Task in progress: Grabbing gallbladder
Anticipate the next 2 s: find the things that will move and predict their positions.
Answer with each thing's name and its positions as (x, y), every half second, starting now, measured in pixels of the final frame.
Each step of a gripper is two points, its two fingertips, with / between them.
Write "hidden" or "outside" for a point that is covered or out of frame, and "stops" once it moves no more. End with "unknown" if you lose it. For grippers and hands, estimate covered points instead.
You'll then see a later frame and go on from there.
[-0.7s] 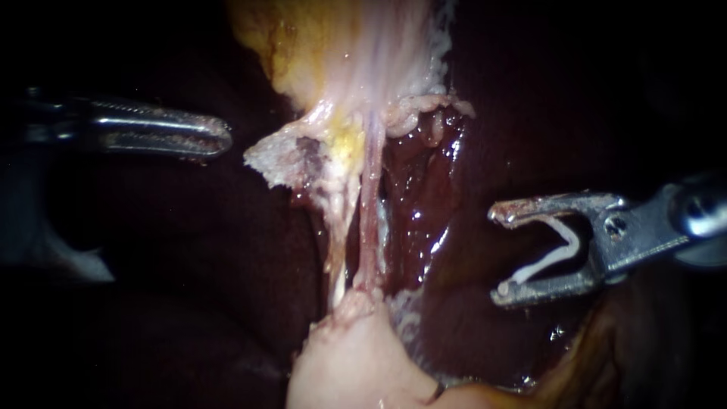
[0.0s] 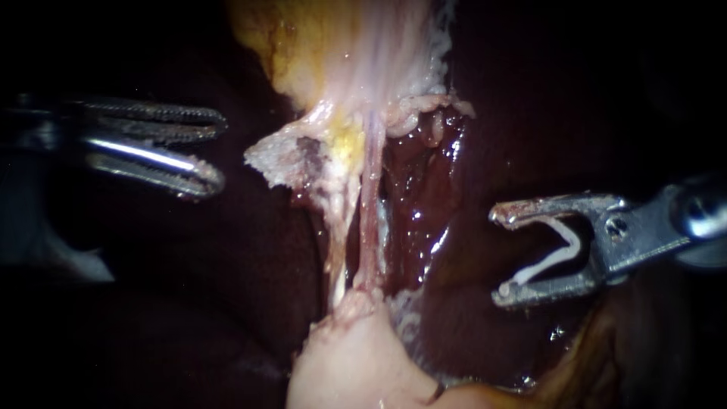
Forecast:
left gripper: (224, 122)/(220, 184) (270, 110)/(266, 188) (317, 126)/(314, 177) (317, 143)/(315, 151) (281, 137)/(277, 145)

